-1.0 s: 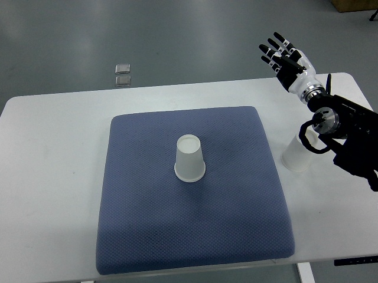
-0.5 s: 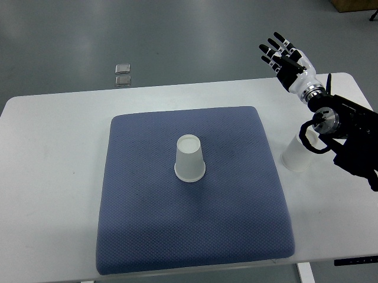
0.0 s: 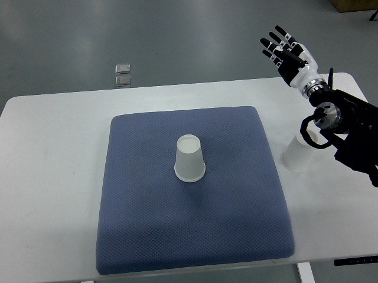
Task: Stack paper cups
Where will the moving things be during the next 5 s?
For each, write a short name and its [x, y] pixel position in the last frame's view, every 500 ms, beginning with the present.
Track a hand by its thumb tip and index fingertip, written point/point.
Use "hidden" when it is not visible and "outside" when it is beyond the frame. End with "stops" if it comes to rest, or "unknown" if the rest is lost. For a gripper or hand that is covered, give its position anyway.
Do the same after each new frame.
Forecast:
white paper cup: [299, 151] [299, 151] [299, 151] [299, 151] [299, 151] [299, 151] [299, 151] [298, 151] [298, 150] [282, 137] [247, 122]
black and white robot hand: [273, 51]/[276, 27] [271, 32]/[288, 15] [279, 42]/[288, 9] [292, 90]/[274, 51] [301, 125]/[275, 93] [309, 160]/[276, 134] [307, 159]/[279, 138] [304, 157]/[282, 142] [301, 156]/[285, 146] [286, 142]/[268, 133] [252, 128]/[232, 121]

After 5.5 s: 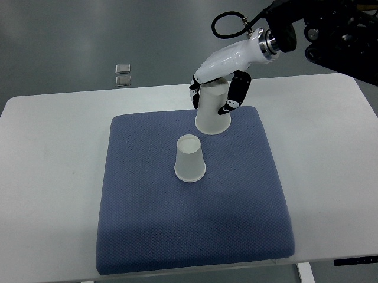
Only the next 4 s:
white paper cup: [213, 108] [193, 125] [191, 130] [191, 132] [190, 147] [190, 157] stops
black and white robot hand: [219, 113]/[196, 108] [198, 131]/[175, 127] [196, 136]/[174, 133] [197, 138]/[175, 134] [202, 140]/[169, 131] [208, 135]/[167, 120] [219, 102]/[186, 74] [232, 58]/[227, 21] [258, 34]/[274, 15]

